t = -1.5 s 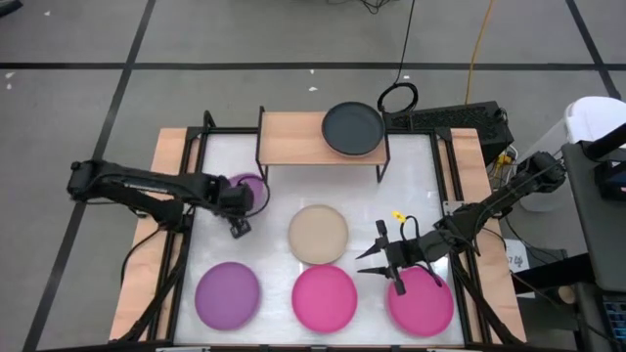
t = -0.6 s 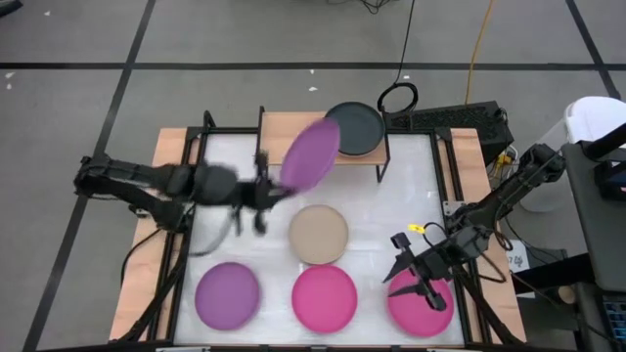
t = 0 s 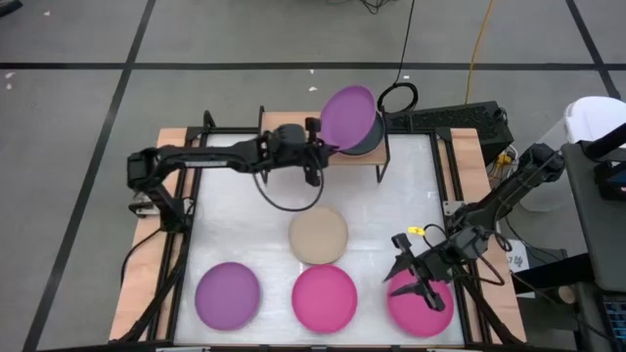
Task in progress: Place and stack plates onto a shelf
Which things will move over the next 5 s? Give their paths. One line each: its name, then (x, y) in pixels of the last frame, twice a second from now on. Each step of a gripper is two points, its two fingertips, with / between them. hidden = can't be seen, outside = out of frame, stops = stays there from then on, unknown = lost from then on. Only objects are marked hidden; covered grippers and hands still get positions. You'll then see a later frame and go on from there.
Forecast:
robot's left gripper: (338, 148)/(338, 148) (338, 143)/(338, 146) (341, 142)/(341, 147) (340, 138)/(341, 149) (338, 133)/(342, 150) (320, 165)/(322, 178) (297, 198)/(298, 207) (281, 207)/(281, 215) (282, 203)/(283, 212) (269, 210)/(268, 219) (269, 211)/(269, 220)
robot's right gripper: (389, 295)/(383, 284) (386, 287)/(381, 275) (385, 287)/(381, 275) (384, 286)/(380, 275) (381, 283)/(377, 271) (381, 283)/(377, 272) (381, 283)/(377, 272) (373, 265)/(371, 255) (389, 265)/(388, 255) (398, 275)/(398, 266) (402, 275)/(401, 266)

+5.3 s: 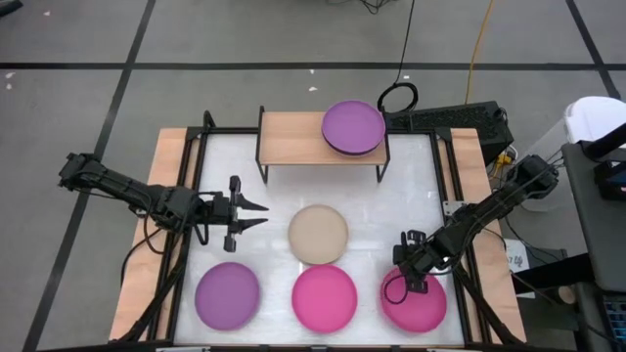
pink plate: (414, 298) (404, 301) (395, 294) (366, 244) (349, 183) (335, 126) (305, 110) (291, 119) (292, 121) stops
robot's left gripper: (269, 211)/(269, 220) (269, 210)/(269, 219) (269, 209)/(269, 218) (269, 205)/(269, 214) (269, 204)/(269, 213) (270, 198)/(271, 207) stops
robot's right gripper: (405, 271)/(405, 263) (404, 268)/(404, 268) (398, 261)/(398, 260) (376, 224)/(376, 224) (378, 155)/(378, 155) (370, 110)/(370, 110) (333, 95)/(333, 95) (317, 106)/(317, 106) stops

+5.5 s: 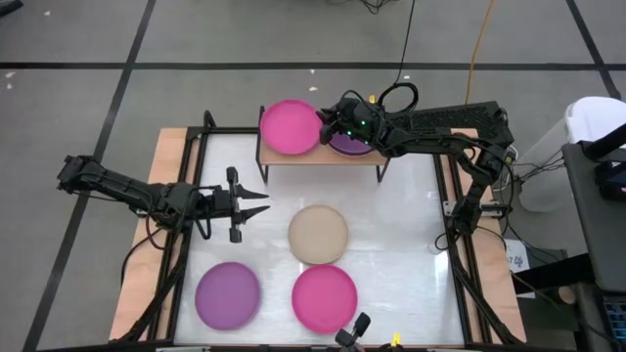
beige plate: (318, 234) (318, 234) (318, 234) (318, 234) (318, 234) (310, 235) (304, 233) (302, 230) (303, 228) (305, 226) (299, 172)
robot's left gripper: (270, 197)/(270, 206) (270, 198)/(270, 207) (284, 212)/(284, 221) (295, 237)/(293, 245) (296, 259)/(292, 265) (299, 247)/(295, 253) (299, 248)/(296, 254) (297, 253)/(293, 259) (294, 253)/(290, 259) (295, 248)/(294, 249) (286, 199)/(286, 199)
robot's right gripper: (318, 111)/(321, 109) (313, 112)/(315, 108) (340, 189)/(340, 182) (374, 224)/(374, 218) (371, 242)/(370, 236) stops

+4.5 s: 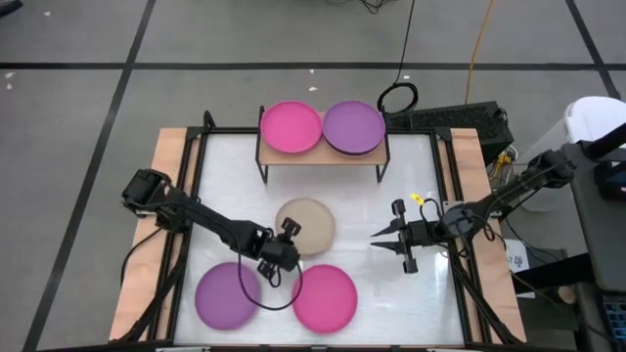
beige plate: (305, 226) (299, 172) (292, 117) (291, 115) (291, 123) stops
robot's left gripper: (295, 248)/(294, 249) (286, 199)/(286, 199) (287, 145)/(287, 145) (287, 138)/(287, 140) (286, 131)/(286, 143) (282, 126)/(283, 143) (258, 129)/(263, 149) (252, 177)/(252, 197) (273, 205)/(272, 225) stops
robot's right gripper: (371, 242)/(370, 237) (371, 242)/(370, 237) (371, 242)/(370, 236) (371, 242)/(370, 237) (371, 242)/(370, 237) (371, 242)/(370, 237) (370, 243)/(369, 237) (368, 245)/(367, 240) (353, 258)/(352, 253) (343, 273)/(342, 268) (341, 271)/(340, 266)

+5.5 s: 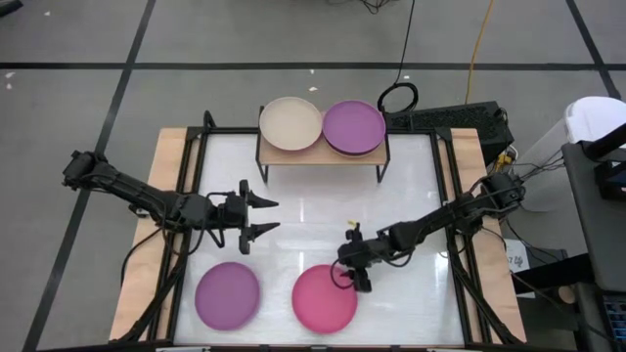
pink plate: (325, 298) (325, 298) (327, 299) (332, 300) (328, 269) (318, 216) (309, 164) (301, 133) (293, 118) stops
robot's left gripper: (279, 205)/(280, 224) (279, 205)/(280, 224) (279, 206)/(280, 224) (279, 205)/(280, 223) (277, 203)/(278, 222) (273, 199)/(274, 218) (267, 195)/(267, 214) (267, 196)/(267, 215) (267, 196)/(267, 215) (267, 196)/(267, 216) (266, 225)/(264, 243)
robot's right gripper: (340, 275)/(339, 263) (339, 272)/(338, 261) (340, 273)/(340, 264) (338, 273)/(337, 265) (330, 261)/(330, 261) (321, 208)/(321, 208) (326, 144)/(326, 144) (321, 105)/(321, 105) (315, 97)/(315, 97) (314, 97)/(318, 95) (315, 136)/(314, 126)

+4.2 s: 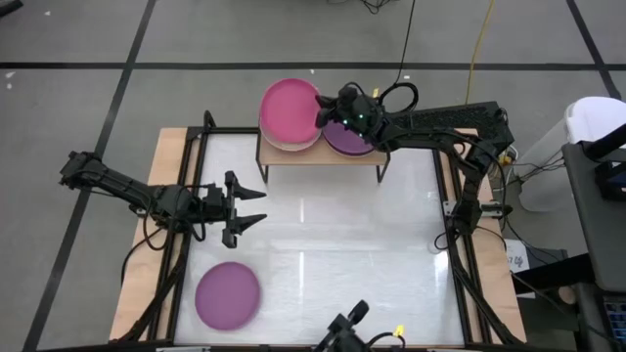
purple plate: (227, 295) (227, 295) (227, 295) (229, 295) (241, 295) (252, 294) (289, 202) (291, 115) stops
robot's left gripper: (267, 196)/(267, 215) (268, 200)/(268, 219) (263, 247)/(259, 265) (250, 260)/(245, 276) (249, 261)/(245, 273) (261, 263)/(261, 263) (284, 160)/(284, 160) (271, 94)/(271, 94) (270, 96)/(271, 97) (266, 91)/(273, 97) (247, 95)/(249, 100)
robot's right gripper: (317, 97)/(318, 97) (308, 104)/(312, 99) (330, 161)/(328, 149) (365, 210)/(363, 198) (396, 235)/(391, 223) (395, 235)/(390, 224) (392, 235)/(388, 224) (392, 235)/(388, 223) (392, 235)/(388, 223) (385, 231)/(382, 220) (374, 222)/(374, 217)

